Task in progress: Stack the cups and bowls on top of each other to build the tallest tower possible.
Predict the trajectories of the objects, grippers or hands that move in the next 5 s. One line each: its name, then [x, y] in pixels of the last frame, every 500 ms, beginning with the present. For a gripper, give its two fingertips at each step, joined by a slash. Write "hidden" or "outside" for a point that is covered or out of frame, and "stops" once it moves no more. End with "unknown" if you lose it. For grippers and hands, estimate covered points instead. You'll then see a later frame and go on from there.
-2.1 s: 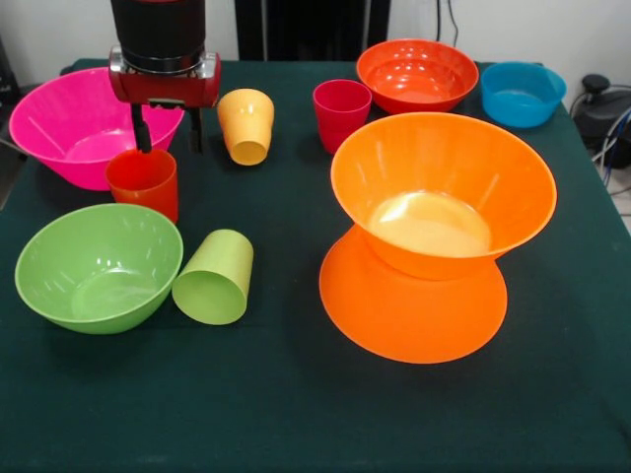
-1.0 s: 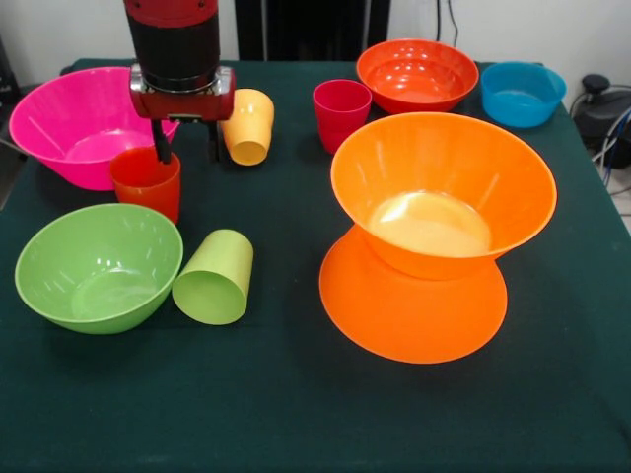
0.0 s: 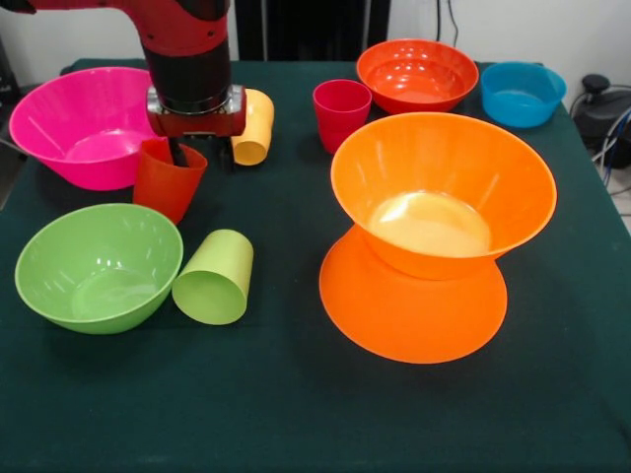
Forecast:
translucent red-orange cup: [168, 182] [151, 174] [133, 180] [130, 169] [142, 150] [199, 91] [238, 46] [241, 38] [290, 28] [369, 20] [449, 21]
pink bowl: [97, 126] [88, 112] stops
green bowl: [100, 268] [100, 268] [98, 272] [91, 285] stops
gripper: [227, 173]/[193, 174] [192, 172]/[188, 172] [170, 161]/[170, 161] [167, 147]/[167, 147] [178, 128]/[178, 128] [237, 62]/[237, 62] [274, 19]/[274, 19] [279, 9]/[279, 9] outside outside outside

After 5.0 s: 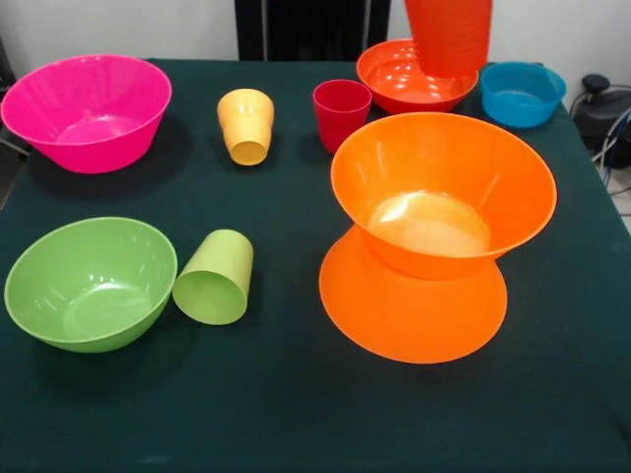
translucent red-orange cup: [449, 21] [498, 40] [495, 57] [460, 66] [433, 93] [415, 105] [409, 103] [413, 99] [420, 96] [423, 107] [425, 135]
gripper: outside outside [541, 21]/[541, 21] [501, 37]/[501, 37] [473, 66]/[473, 66] [456, 83]/[456, 83] [447, 78]/[447, 78] [455, 72]/[455, 72] [463, 71]/[463, 71] [466, 81]/[466, 81] [466, 109]/[466, 109]

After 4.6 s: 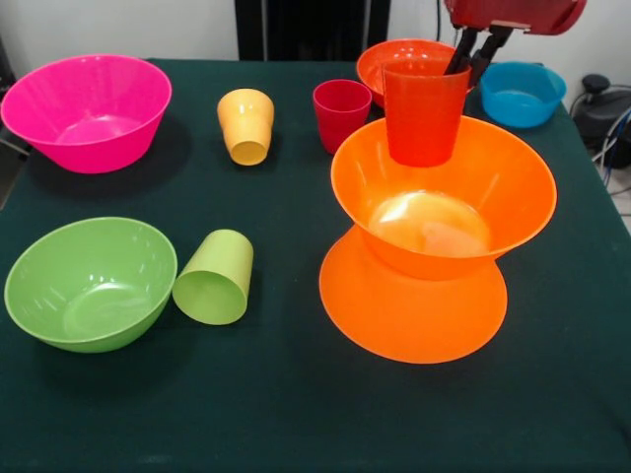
translucent red-orange cup: [424, 110] [425, 141] [423, 151] [423, 151] [425, 152] [431, 161] [436, 169] [438, 170] [440, 175] [445, 183] [445, 184]
gripper: [466, 90]/[466, 90] [465, 118]/[465, 118] [461, 126]/[461, 126] [462, 126]/[462, 126] [464, 127]/[464, 127] [472, 141]/[472, 141] [478, 143]/[478, 143] [478, 143]/[478, 143] [482, 150]/[482, 150] [484, 155]/[484, 155] [484, 155]/[484, 155]

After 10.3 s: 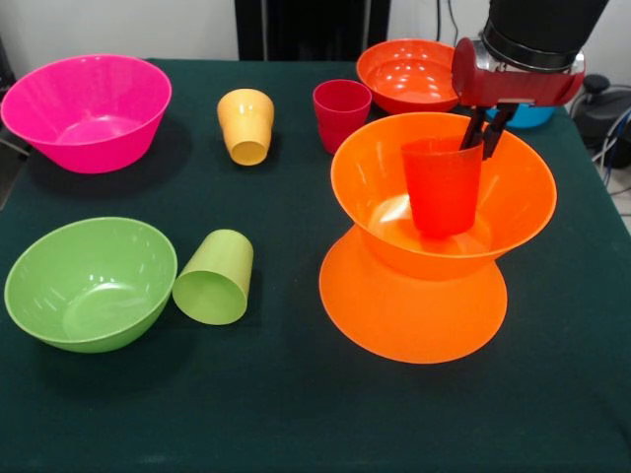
translucent red-orange cup: [442, 186] [442, 186] [442, 186] [442, 186] [443, 187] [452, 198] stops
gripper: [481, 158]/[481, 158] [481, 158]/[481, 158] [481, 158]/[481, 158] [481, 158]/[481, 158] [481, 157]/[481, 157] [495, 156]/[463, 156] [500, 155]/[460, 154] [502, 151]/[461, 151] [504, 148]/[463, 147] [516, 137]/[473, 136] [534, 118]/[488, 117]

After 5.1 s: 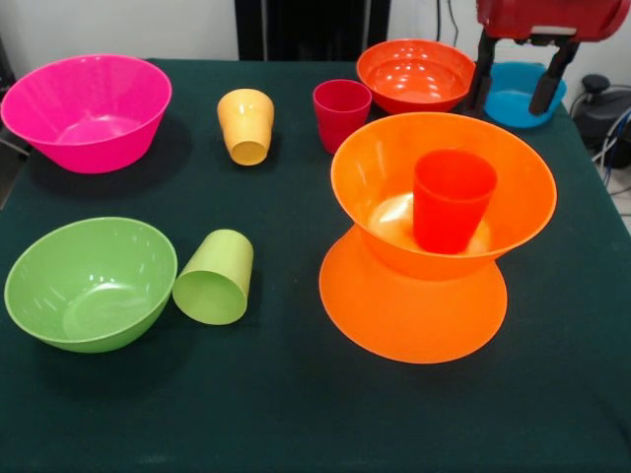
gripper: [539, 108]/[492, 106] [529, 61]/[477, 57] [506, 27]/[450, 22] [409, 23]/[349, 14] [267, 52]/[206, 40] [214, 109]/[154, 94] [195, 179]/[140, 165] [201, 194]/[148, 180] [198, 184]/[145, 170] [167, 105]/[112, 89] outside

